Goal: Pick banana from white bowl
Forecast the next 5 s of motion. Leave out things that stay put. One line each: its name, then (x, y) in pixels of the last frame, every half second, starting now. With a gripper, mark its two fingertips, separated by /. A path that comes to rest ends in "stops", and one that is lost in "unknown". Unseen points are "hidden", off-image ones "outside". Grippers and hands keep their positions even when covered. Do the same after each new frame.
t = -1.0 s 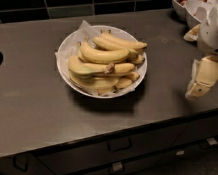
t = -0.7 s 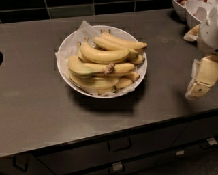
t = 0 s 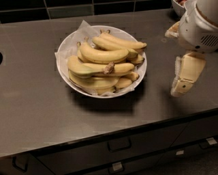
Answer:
robot gripper: (175, 95)/(167, 35) (169, 94)/(160, 34) (153, 93)/(143, 30) (134, 92)/(127, 27) (123, 90)/(115, 25) (118, 91)/(111, 26) (112, 96)/(108, 32) (102, 93)/(102, 36) (95, 87)/(97, 40) (94, 80)/(96, 50) (94, 79)/(95, 56)

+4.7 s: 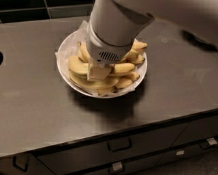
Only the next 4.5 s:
yellow banana with thick brown stem: (86, 69) (86, 69) (86, 69) (86, 69) (86, 69) (85, 69) (85, 67) (87, 63) (102, 54) (121, 48)
robot gripper: (94, 78)/(96, 53) (93, 79)/(95, 57) (92, 80)/(94, 60) (89, 80)/(91, 60) (85, 80)/(87, 60) (84, 79)/(86, 60) (83, 78)/(85, 60) (84, 73)/(87, 56) (104, 65)/(107, 47) (129, 62)/(132, 42)

